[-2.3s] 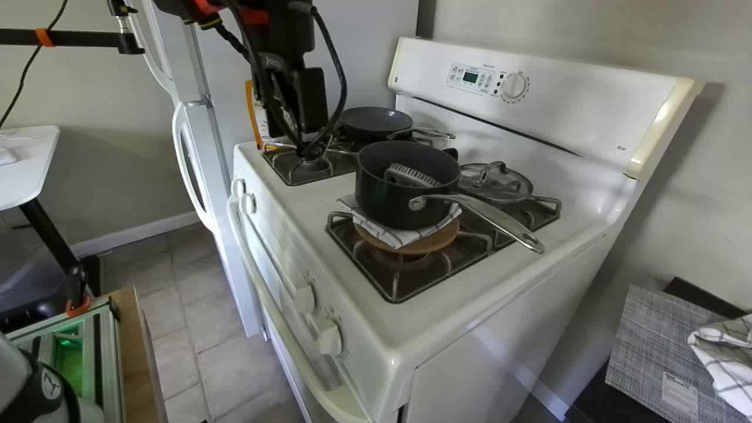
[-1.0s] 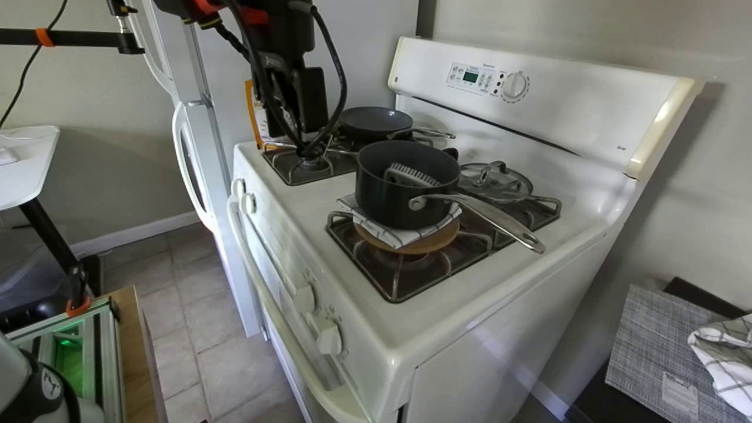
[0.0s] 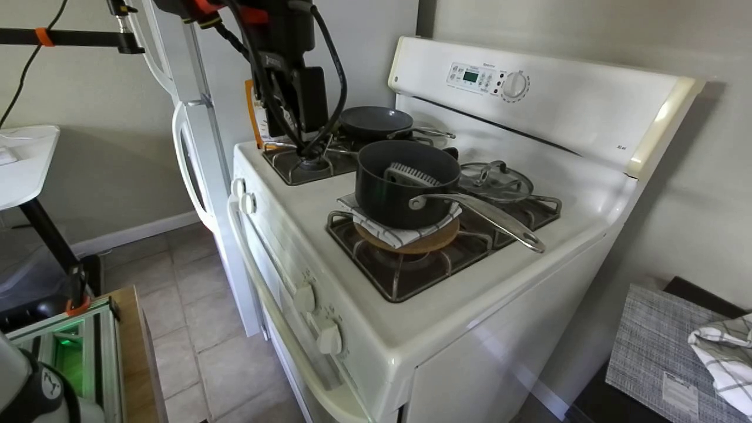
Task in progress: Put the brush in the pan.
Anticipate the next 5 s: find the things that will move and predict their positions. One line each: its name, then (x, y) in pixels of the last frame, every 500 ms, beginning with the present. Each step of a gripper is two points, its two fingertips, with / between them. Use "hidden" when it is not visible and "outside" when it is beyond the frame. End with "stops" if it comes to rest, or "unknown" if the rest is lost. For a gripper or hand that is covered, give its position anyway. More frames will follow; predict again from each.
gripper: (309, 160)/(280, 139) (325, 151)/(306, 128) (380, 104)/(374, 84) (387, 109)/(383, 87) (403, 152)/(398, 126) (402, 163)/(401, 154) (394, 175)/(394, 175) (390, 192)/(391, 183) (395, 195)/(396, 187) (404, 191)/(406, 183) (408, 196)/(410, 185)

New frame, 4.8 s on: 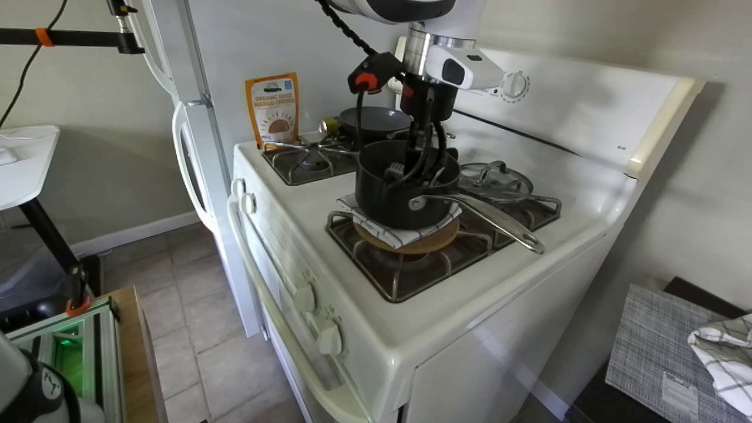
white scrub brush: (412, 179) (412, 179) (409, 177) (408, 160) (408, 113) (388, 63) (390, 62) (405, 75) (395, 74) (382, 73) (368, 90)
gripper: (408, 193)/(409, 184) (406, 200)/(406, 188) (399, 200)/(399, 196) (404, 189)/(404, 185) (403, 134)/(403, 131) (392, 77)/(391, 75) (392, 75)/(390, 73) (414, 85)/(411, 84) (394, 83)/(390, 82) (393, 83)/(390, 81) (376, 100)/(373, 99)

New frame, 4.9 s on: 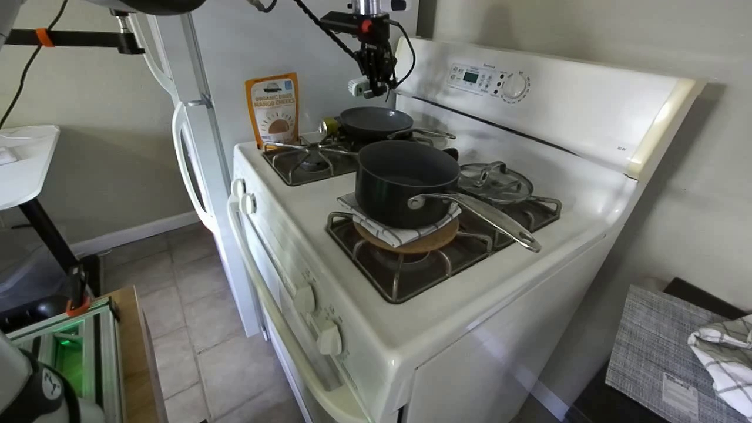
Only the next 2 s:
white scrub brush: (369, 86) (366, 102) (373, 114) (376, 119) (376, 121)
gripper: (380, 95)/(376, 94) (374, 111)/(371, 110) (384, 123)/(381, 122) (385, 129)/(382, 128) (389, 126)/(378, 123)

